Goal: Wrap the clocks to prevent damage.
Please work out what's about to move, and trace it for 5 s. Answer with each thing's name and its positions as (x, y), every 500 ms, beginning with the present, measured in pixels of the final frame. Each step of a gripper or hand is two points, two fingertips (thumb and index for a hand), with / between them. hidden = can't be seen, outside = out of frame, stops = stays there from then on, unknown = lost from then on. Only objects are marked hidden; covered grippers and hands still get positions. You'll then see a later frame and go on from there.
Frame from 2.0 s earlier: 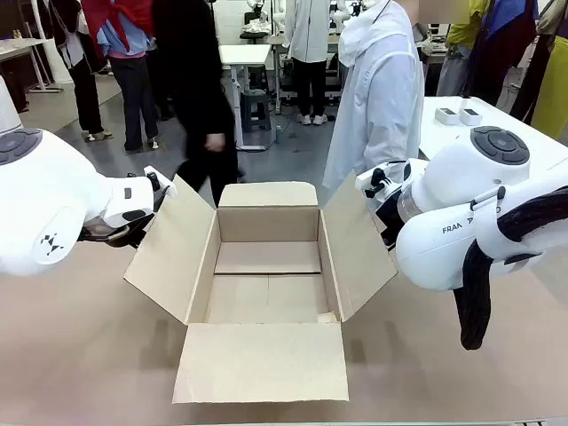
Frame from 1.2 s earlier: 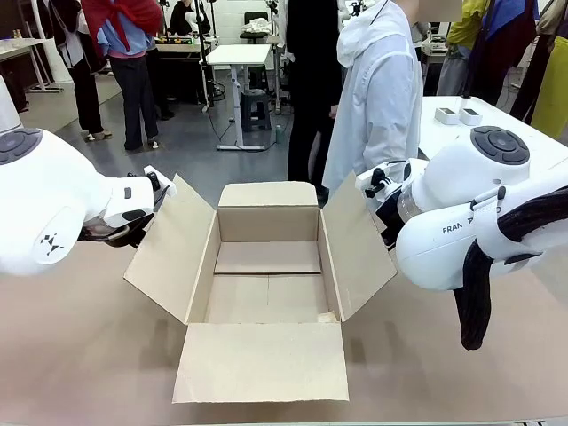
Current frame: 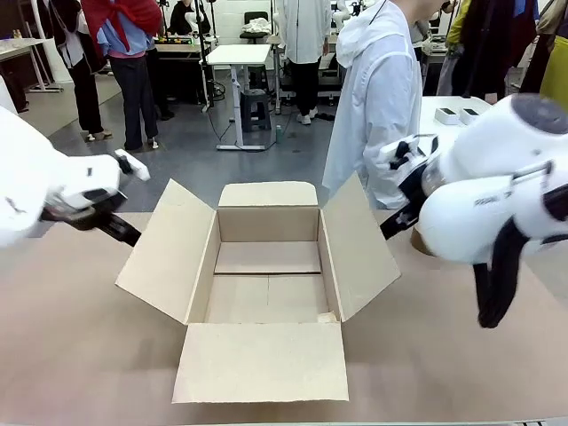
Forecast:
small white digital clock: (447, 116) hidden (447, 116) (447, 116) (447, 116) (451, 114) (465, 115) (482, 133) (485, 141) stops
hand on the right: outside outside outside outside outside (443, 112)/(461, 107) (455, 116)/(475, 111) (474, 135)/(493, 127) (475, 136)/(495, 132) (473, 135)/(494, 129) (468, 115)/(487, 113)
robot's left gripper: (154, 255)/(127, 238) (98, 181)/(72, 159) (127, 151)/(102, 130) (122, 153)/(98, 131) (101, 131)/(90, 109) (50, 132)/(50, 119) (37, 140)/(34, 134) (42, 142)/(39, 138) (48, 145)/(46, 142) (46, 148)/(46, 147) (50, 149)/(50, 149)
robot's right gripper: (409, 221)/(378, 240) (436, 148)/(400, 169) (388, 127)/(352, 151) (395, 126)/(359, 149) (419, 100)/(392, 118) (488, 115)/(469, 122) (499, 127)/(482, 135) (486, 131)/(477, 135) (477, 142)/(475, 143) (473, 148)/(473, 148) (472, 147)/(472, 147)

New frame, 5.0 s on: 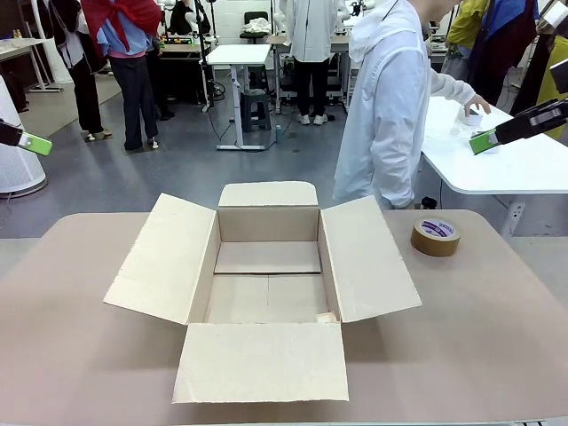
small white digital clock: (470, 116) (473, 115) (477, 112) (493, 111) (509, 122) hidden (509, 141) (509, 141) (509, 141) (509, 141) hidden
hand on the right: (468, 115)/(487, 113) outside (469, 113)/(485, 107) (482, 111)/(501, 106) outside outside outside outside outside outside outside
robot's left gripper: (50, 149)/(50, 149) (122, 151)/(122, 151) (166, 215)/(166, 215) (164, 218)/(164, 218) (165, 246)/(165, 246) (164, 261)/(164, 261) (170, 271)/(170, 271) stops
robot's right gripper: (472, 147)/(472, 147) (376, 154)/(376, 154) (351, 200)/(351, 200) (358, 218)/(358, 218) (368, 237)/(368, 237) (372, 258)/(371, 258) stops

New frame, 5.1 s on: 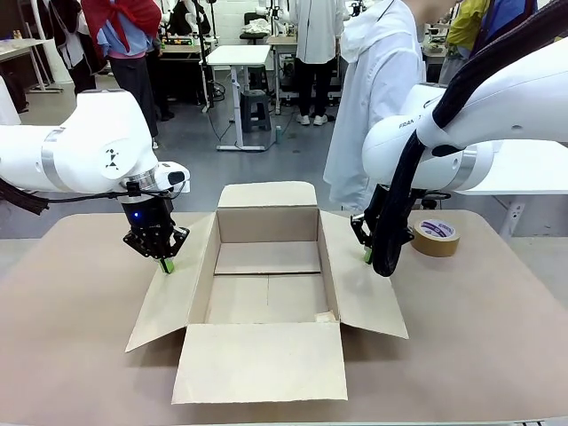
hand on the left: outside outside (525, 149)/(530, 155) (533, 155)/(538, 162) (547, 154)/(551, 160) (560, 152)/(564, 159) outside outside (509, 150)/(514, 155) stops

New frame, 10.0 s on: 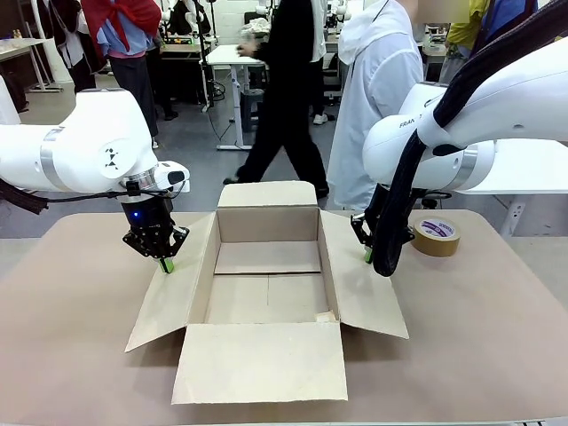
bubble wrap bundle: hidden hidden hidden hidden hidden hidden hidden hidden (351, 146) (331, 148) (299, 153)
hand on the left: outside outside outside outside outside outside outside outside (357, 132)/(357, 142) (313, 134)/(305, 147) (281, 137)/(270, 151)
hand on the right: outside outside outside outside outside outside outside outside outside (337, 133)/(348, 147) (321, 137)/(332, 151)

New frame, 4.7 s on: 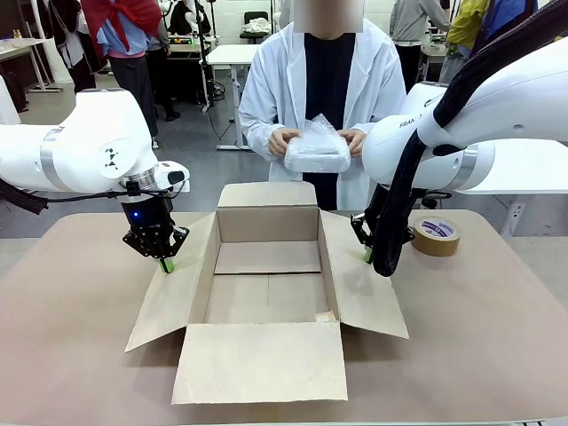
bubble wrap bundle: (317, 149) (287, 155) (277, 210) (266, 265) (264, 276) stops
hand on the left: (300, 134)/(290, 147) (269, 139)/(257, 154) (259, 193)/(244, 208) (250, 247)/(231, 262) (248, 191)/(241, 203) outside outside outside outside outside outside
hand on the right: (337, 133)/(348, 147) (311, 139)/(322, 154) (296, 189)/(313, 208) (281, 239)/(304, 262) (288, 182)/(295, 198) outside outside outside outside outside outside
robot's left gripper: (169, 271)/(169, 271) (169, 271)/(169, 271) (169, 271)/(169, 271) (169, 271)/(169, 271) (169, 271)/(169, 271) (169, 271)/(169, 271) (161, 241)/(161, 241) (97, 188)/(97, 188) (93, 183)/(93, 182) (93, 184)/(92, 184) (66, 188)/(66, 188)
robot's right gripper: (368, 260)/(368, 260) (368, 260)/(368, 260) (368, 260)/(368, 260) (368, 260)/(368, 260) (368, 260)/(368, 260) (368, 260)/(368, 260) (385, 247)/(384, 247) (437, 182)/(436, 182) (440, 173)/(439, 173) (440, 174)/(440, 174) (476, 183)/(476, 183)

